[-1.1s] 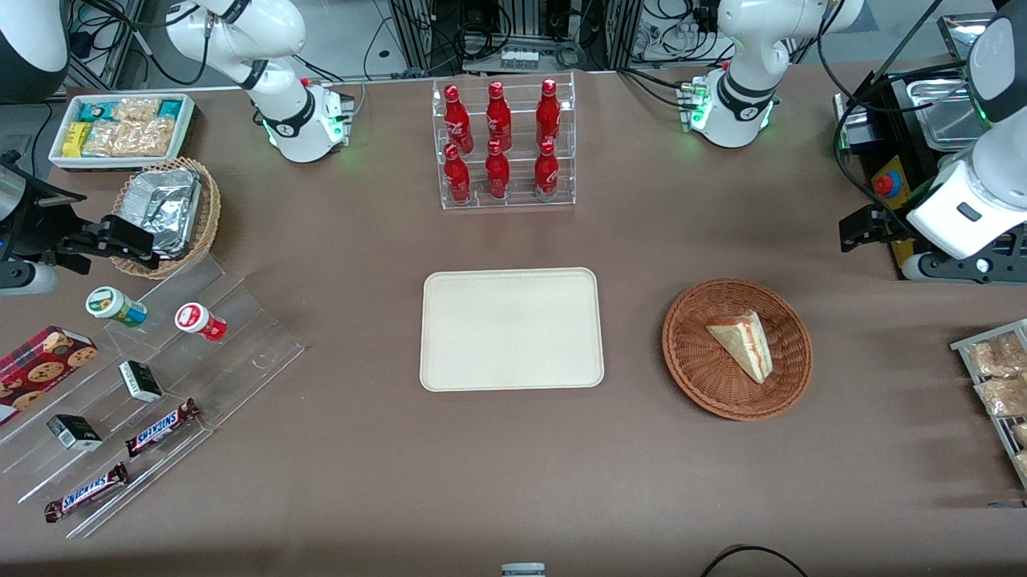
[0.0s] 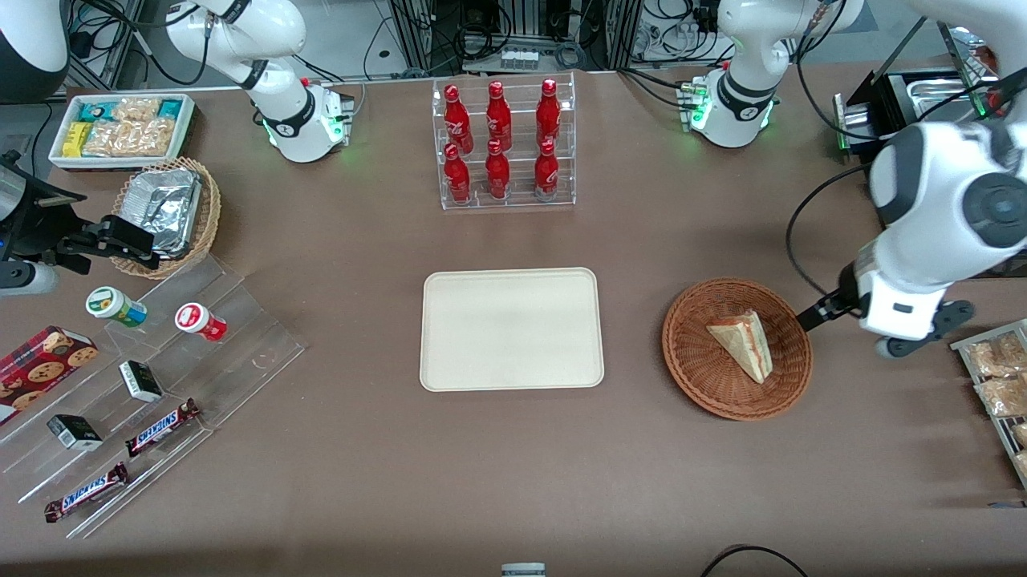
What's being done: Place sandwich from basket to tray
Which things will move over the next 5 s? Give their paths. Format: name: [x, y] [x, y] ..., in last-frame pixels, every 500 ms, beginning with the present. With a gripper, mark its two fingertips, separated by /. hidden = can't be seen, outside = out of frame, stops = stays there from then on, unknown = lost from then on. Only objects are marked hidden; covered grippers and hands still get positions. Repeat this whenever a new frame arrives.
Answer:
triangular sandwich: [743, 343] [743, 343] [743, 343] [743, 343] [747, 341] [726, 331] [649, 320] [565, 325] [540, 331] [525, 334] [525, 332]
gripper: [805, 322]/[850, 297] [751, 340]/[784, 313] [740, 342]/[773, 316] [728, 346]/[758, 322] [738, 342]/[749, 333] [738, 316]/[745, 311] [635, 292]/[643, 289] [546, 300]/[553, 298] [523, 314]/[530, 313] [521, 317]/[528, 316] [514, 317]/[536, 316]

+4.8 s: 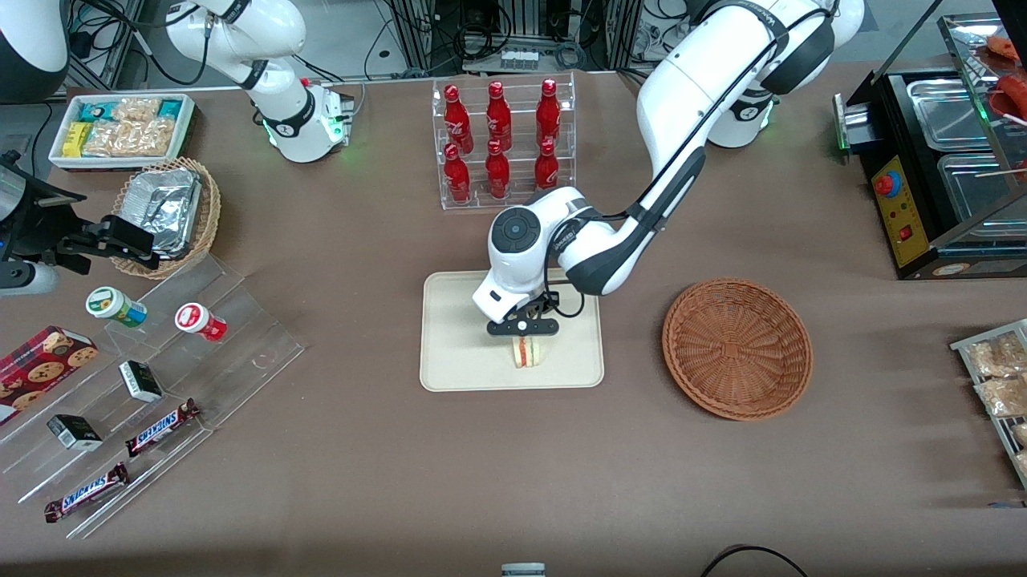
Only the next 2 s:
gripper: [519, 317]/[530, 316] [522, 312]/[565, 308] [608, 292]/[664, 283] [691, 292]/[751, 283] [760, 287]/[822, 283]

